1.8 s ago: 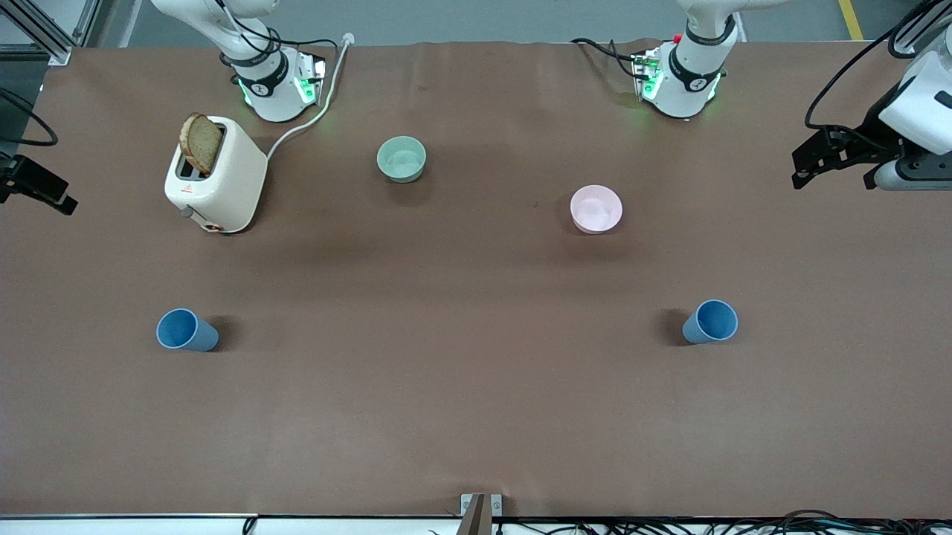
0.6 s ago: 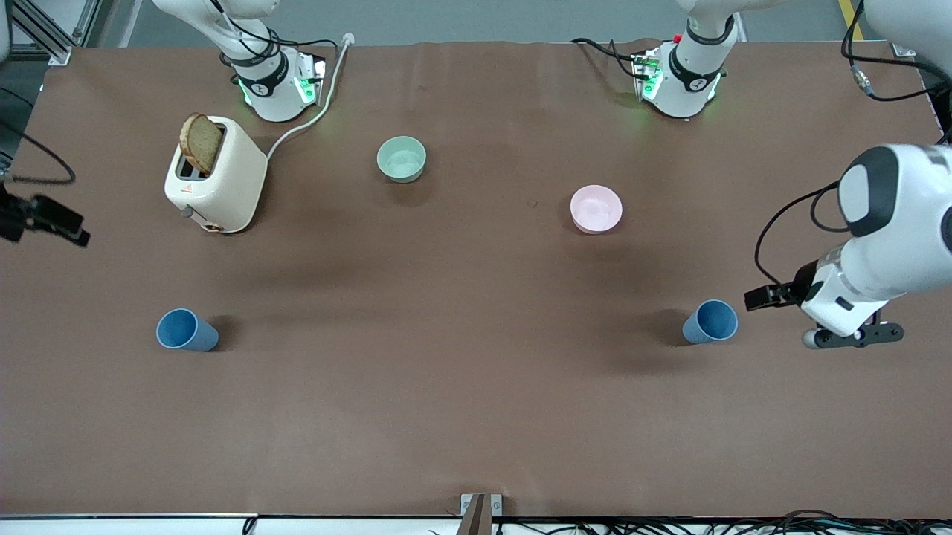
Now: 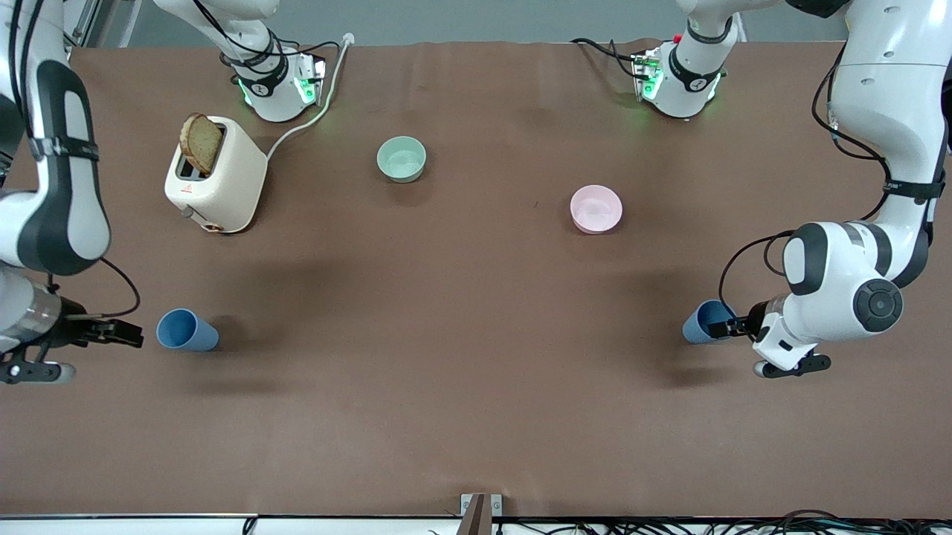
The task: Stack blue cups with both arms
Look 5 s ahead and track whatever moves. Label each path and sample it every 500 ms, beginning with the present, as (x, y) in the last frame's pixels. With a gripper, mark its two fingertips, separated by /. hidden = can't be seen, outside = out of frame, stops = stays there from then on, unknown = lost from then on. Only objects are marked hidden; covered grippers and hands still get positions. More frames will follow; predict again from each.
blue cup: (186, 330) (186, 330) (186, 330) (186, 330) (184, 334) (177, 336) (200, 337) (277, 329) (384, 286) (460, 244) (479, 236)
blue cup: (711, 322) (710, 322) (695, 312) (677, 302) (576, 276) (501, 265) (474, 265) stops
robot's left gripper: (712, 332)/(751, 325) (717, 331)/(734, 328) (728, 329)/(729, 329) (692, 304)/(694, 304) (588, 270)/(590, 270) (504, 263)/(505, 263) (485, 262)/(489, 261) (475, 278)/(505, 268) (553, 298)/(597, 275) (743, 259)/(799, 240) (822, 209)/(892, 202)
robot's right gripper: (87, 341)/(137, 342) (111, 340)/(157, 339) (131, 334)/(173, 333) (150, 337)/(179, 337) (169, 339)/(172, 339) (152, 334)/(154, 334) (174, 340)/(176, 340) (250, 333)/(252, 333) (378, 285)/(379, 285) (460, 230)/(461, 230) (462, 236)/(464, 236)

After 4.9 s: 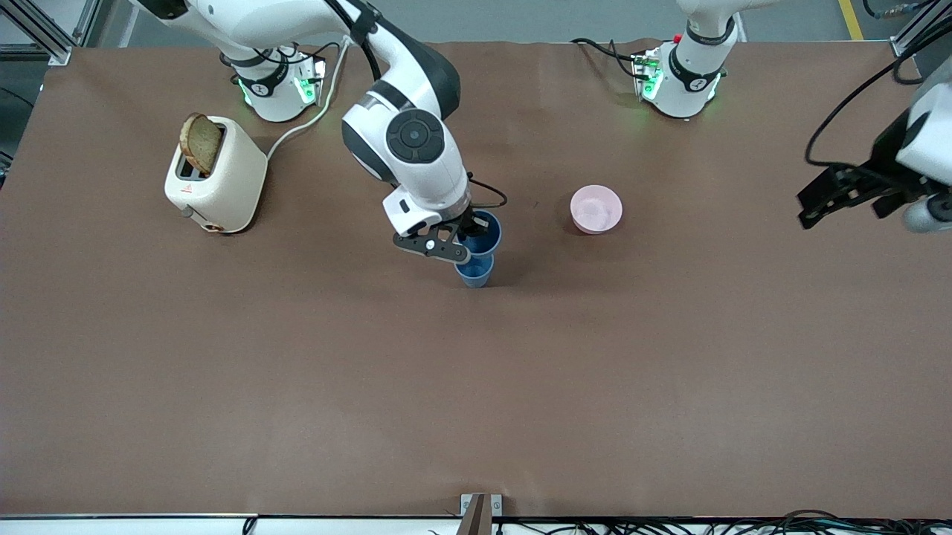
blue cup: (479, 236) (481, 236) (483, 238) (483, 244) (479, 250) (476, 255) stops
robot's left gripper: (805, 223)/(873, 213) (826, 186)/(894, 179) (813, 181)/(881, 176) (807, 191)/(874, 187) (807, 194)/(874, 190) (804, 193)/(872, 190) (793, 192)/(860, 190) (789, 189)/(856, 188) stops
robot's right gripper: (461, 235)/(463, 235) (463, 235)/(465, 235) (466, 236)/(468, 236) (466, 241)/(467, 242) (464, 249)/(466, 249) (463, 249)/(465, 249) (450, 246)/(478, 252) (346, 253)/(392, 273) (156, 241)/(211, 264) outside/(65, 194) outside/(38, 185)

